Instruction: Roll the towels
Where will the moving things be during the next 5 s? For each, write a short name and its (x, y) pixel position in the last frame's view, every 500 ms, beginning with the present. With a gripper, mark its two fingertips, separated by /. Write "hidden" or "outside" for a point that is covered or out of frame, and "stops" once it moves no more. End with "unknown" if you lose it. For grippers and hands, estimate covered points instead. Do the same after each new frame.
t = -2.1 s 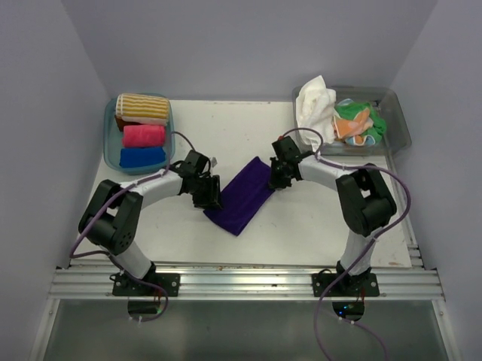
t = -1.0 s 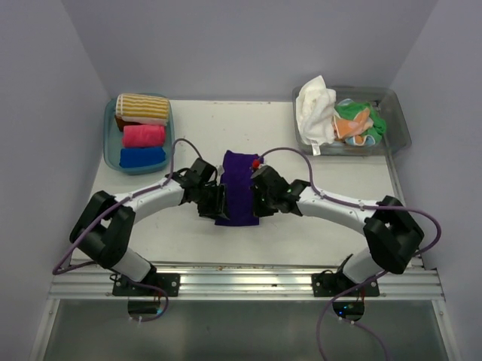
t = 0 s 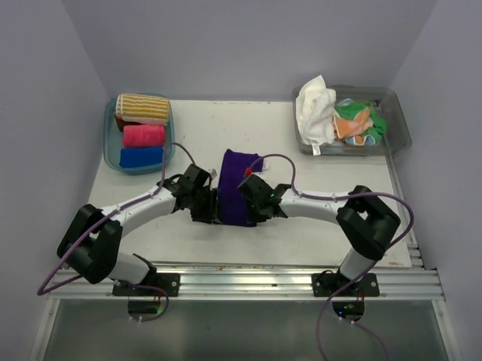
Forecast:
robot's left gripper: (212, 222)/(222, 221) (210, 224)/(218, 223) (215, 224)/(220, 224) (214, 223)/(224, 222) (218, 222)/(218, 222) (218, 225)/(218, 225) (219, 215)/(219, 215) (220, 210)/(220, 210) (218, 205)/(224, 203) (213, 192)/(219, 191) (224, 202)/(224, 202)
robot's right gripper: (249, 221)/(249, 221) (255, 220)/(260, 220) (251, 225)/(259, 224) (252, 226)/(258, 225) (255, 225)/(256, 225) (258, 226)/(259, 226) (259, 214)/(259, 214) (260, 208)/(260, 208) (260, 202)/(261, 202) (256, 193)/(265, 193) (256, 200)/(257, 200)

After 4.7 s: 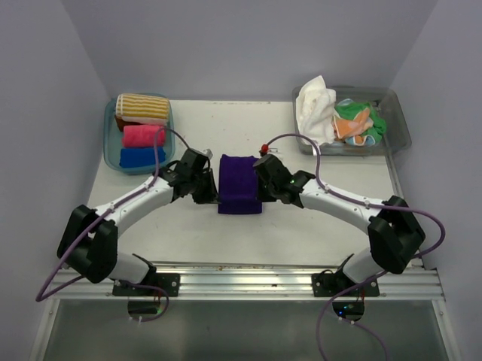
purple towel: (240, 185) (240, 184) (240, 184) (240, 183) (246, 195) (251, 204) stops
robot's left gripper: (220, 201)/(220, 201) (227, 200)/(227, 200) (227, 199)/(227, 199) (226, 199)/(226, 199) (228, 200)/(228, 200) (224, 200)/(229, 200) (220, 193)/(228, 192) (215, 191)/(223, 190) (199, 201)/(208, 198) (207, 215)/(220, 209) (214, 208)/(225, 202)
robot's right gripper: (257, 195)/(260, 195) (256, 198)/(258, 198) (254, 194)/(256, 194) (252, 194)/(253, 194) (247, 219)/(249, 219) (242, 220)/(251, 217) (229, 230)/(240, 221) (229, 230)/(240, 220) (234, 223)/(237, 221) stops

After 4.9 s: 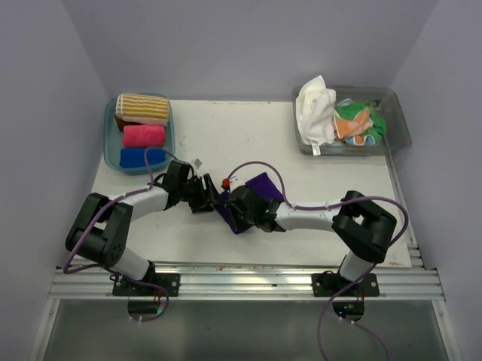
robot's left gripper: (213, 209)/(225, 203) (219, 204)/(223, 202) (219, 203)/(220, 203) (219, 204)/(219, 204) (219, 204)/(219, 204) (208, 204)/(218, 197) (205, 197)/(214, 191) (223, 205)/(229, 202) (229, 201)/(234, 199) (232, 199)/(237, 197) (227, 192)/(230, 191)
robot's right gripper: (231, 223)/(233, 222) (233, 223)/(235, 222) (231, 225)/(242, 218) (222, 224)/(233, 214) (231, 220)/(232, 219) (230, 220)/(230, 219) (232, 219)/(232, 219) (233, 215)/(233, 215) stops

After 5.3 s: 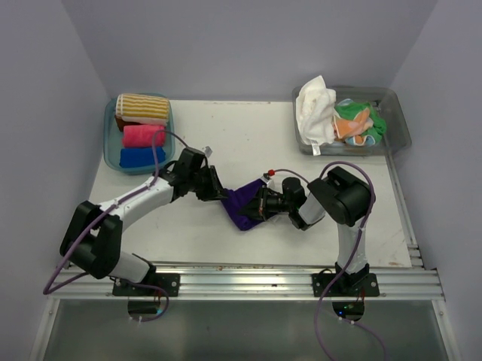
robot's left gripper: (224, 198)/(227, 196) (215, 212)/(229, 205) (220, 208)/(233, 201) (222, 205)/(233, 198) (224, 206)/(233, 200) (232, 202)/(235, 200) (230, 204)/(233, 202) (229, 205)/(232, 203) stops
robot's right gripper: (236, 213)/(236, 214) (236, 213)/(236, 213) (236, 212)/(236, 212) (237, 212)/(237, 213) (237, 212)/(237, 213) (238, 213)/(238, 214) (242, 203)/(249, 203) (236, 220)/(244, 215) (231, 218)/(239, 212) (233, 222)/(241, 217) (236, 220)/(242, 216)

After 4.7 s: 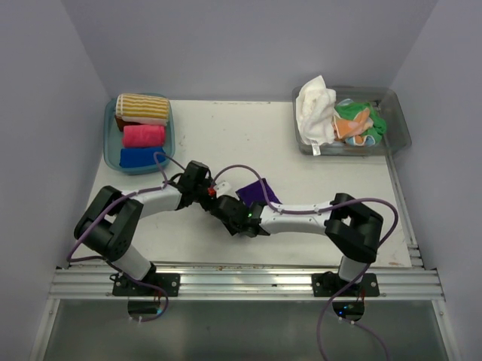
robot's left gripper: (227, 206)/(230, 204) (225, 207)/(231, 202) (221, 211)/(235, 199) (227, 210)/(237, 201) (225, 205)/(236, 196) (225, 201)/(232, 196) (228, 201)/(233, 197) (231, 201)/(235, 198) (231, 201)/(235, 199) (231, 202)/(236, 199) (225, 202)/(240, 192)
robot's right gripper: (233, 223)/(242, 216) (239, 218)/(240, 217) (240, 216)/(240, 216) (241, 219)/(241, 219) (240, 221)/(241, 221) (243, 222)/(243, 222) (244, 220)/(256, 219) (235, 216)/(251, 208) (231, 225)/(243, 211) (238, 219)/(243, 214) (245, 215)/(250, 213)

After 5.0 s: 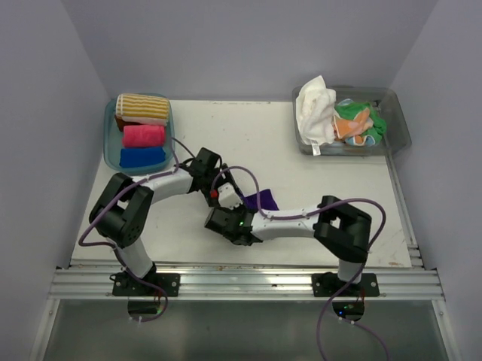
purple towel: (255, 213) (262, 211) (260, 212) (244, 217) stops
robot's left gripper: (226, 203)/(241, 193) (221, 197)/(236, 186) (227, 202)/(243, 193) (232, 207)/(241, 202) (234, 206)/(240, 203) (233, 207)/(239, 203) (231, 207)/(236, 204) (229, 207)/(235, 204) (229, 207)/(234, 204) (228, 207)/(233, 204) (221, 210)/(238, 199)
robot's right gripper: (243, 216)/(248, 213) (251, 209)/(255, 210) (249, 208)/(251, 210) (233, 212)/(235, 214) (238, 203)/(248, 205) (258, 219)/(266, 219) (256, 210)/(256, 210) (256, 206)/(268, 203) (223, 220)/(238, 210) (229, 218)/(236, 212) (242, 214)/(245, 213)

